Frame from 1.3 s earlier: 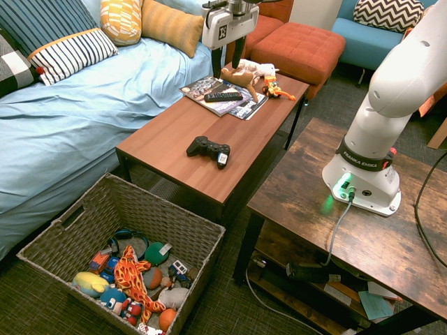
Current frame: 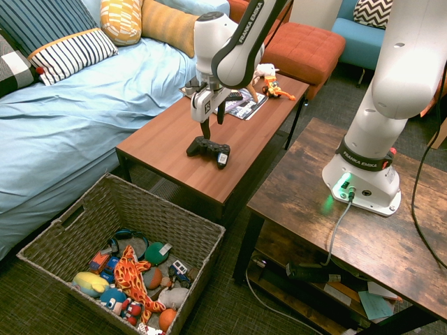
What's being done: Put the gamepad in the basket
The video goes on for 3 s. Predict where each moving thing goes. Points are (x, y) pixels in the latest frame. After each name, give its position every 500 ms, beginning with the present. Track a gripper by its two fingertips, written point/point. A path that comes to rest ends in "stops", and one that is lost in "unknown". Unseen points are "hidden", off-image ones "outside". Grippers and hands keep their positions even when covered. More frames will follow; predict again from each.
black gamepad: (209, 150) (209, 150) (209, 151) (206, 146) (203, 142) (162, 149) (138, 206)
robot gripper: (207, 138)/(220, 124) (201, 156)/(215, 140) (205, 159)/(218, 145) (203, 154)/(214, 142) (201, 149)/(211, 138) (160, 156)/(170, 144) (133, 213)/(142, 201)

